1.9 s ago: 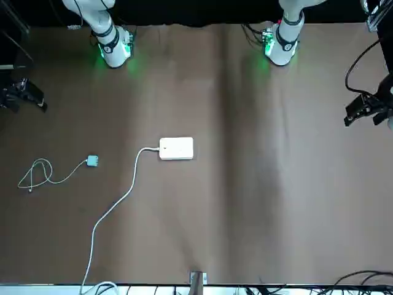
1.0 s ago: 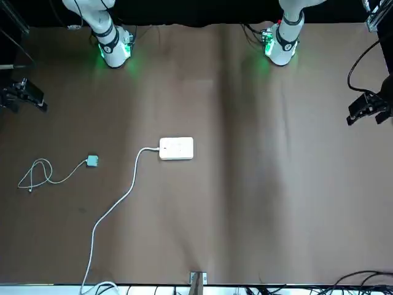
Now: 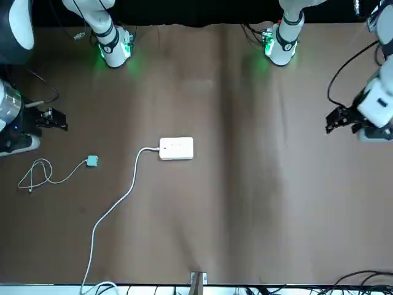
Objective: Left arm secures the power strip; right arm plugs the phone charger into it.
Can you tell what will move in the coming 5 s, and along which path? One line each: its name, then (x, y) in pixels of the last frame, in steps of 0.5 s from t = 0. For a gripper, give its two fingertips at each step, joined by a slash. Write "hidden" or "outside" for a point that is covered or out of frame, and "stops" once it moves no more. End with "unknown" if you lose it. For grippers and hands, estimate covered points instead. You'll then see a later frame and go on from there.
left gripper: (66, 129)/(41, 135) (60, 130)/(36, 140) (50, 135)/(34, 157) (56, 143)/(49, 169) (63, 147)/(61, 174) (71, 149)/(70, 174) (81, 150)/(81, 173) (84, 150)/(84, 173) (88, 150)/(87, 173) (91, 151)/(90, 173) (92, 151)/(91, 172)
right gripper: (327, 133)/(354, 133) (297, 143)/(313, 143) (277, 154)/(284, 152) (254, 161)/(258, 159) (228, 165)/(232, 163) (212, 167)/(215, 165) (191, 155)/(193, 153) (189, 153)/(191, 151) (187, 151)/(189, 149) (186, 149)/(188, 147) (186, 148)/(188, 146)

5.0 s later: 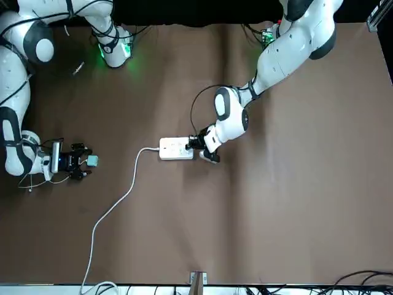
light blue phone charger: (92, 161) (92, 161) (92, 161) (92, 161) (93, 161) (93, 161) (89, 163) (77, 164) (74, 159) (78, 155) (103, 156)
left gripper: (92, 151)/(91, 172) (93, 152)/(92, 170) (94, 153)/(93, 170) (95, 154)/(93, 169) (96, 155)/(93, 168) (96, 156)/(94, 167) (92, 157)/(89, 169) (80, 158)/(78, 171) (77, 152)/(74, 167) (81, 148)/(78, 163) (107, 150)/(102, 162)

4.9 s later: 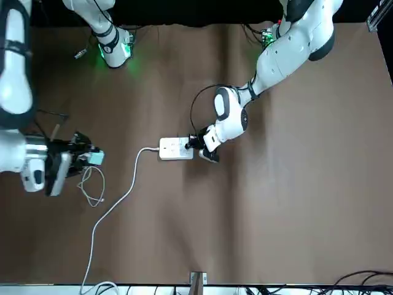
light blue phone charger: (96, 157) (122, 154) (141, 149) (150, 148) (160, 145) (164, 145) (170, 142) stops
left gripper: (99, 150)/(95, 163) (127, 148)/(121, 158) (146, 145)/(141, 154) (154, 144)/(151, 152) (164, 142)/(161, 150) (169, 142)/(165, 149) (174, 139)/(169, 146) stops

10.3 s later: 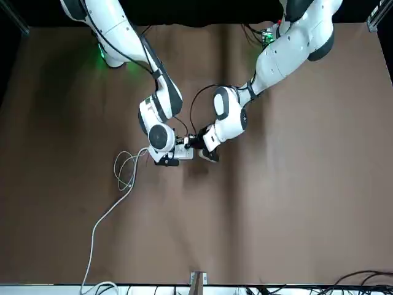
left gripper: (180, 139)/(174, 147) (180, 143)/(175, 149) (159, 154)/(157, 159) (124, 161)/(122, 166) (98, 157)/(97, 163) (74, 146)/(65, 149) (55, 124)/(29, 122) (47, 111)/(21, 109) (46, 112)/(19, 111) (45, 115)/(17, 114) (45, 116)/(16, 115)
right gripper: (186, 147)/(188, 145) (186, 148)/(188, 145) (185, 149)/(187, 147) (184, 152)/(186, 150) (185, 155)/(187, 153) (193, 159)/(196, 156) (211, 161)/(214, 159) (238, 164)/(242, 163) (263, 166)/(272, 164) (304, 162)/(326, 159) (333, 155)/(362, 151)

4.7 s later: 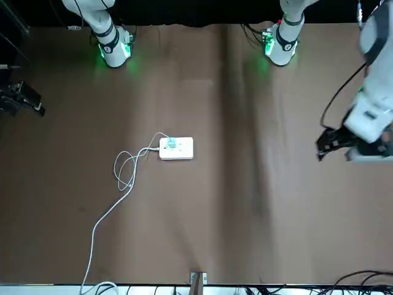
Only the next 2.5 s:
right gripper: (320, 160)/(347, 157) (340, 152)/(369, 149) (342, 136)/(373, 131) (346, 127)/(376, 123) (350, 123)/(378, 118) (346, 121)/(375, 117)

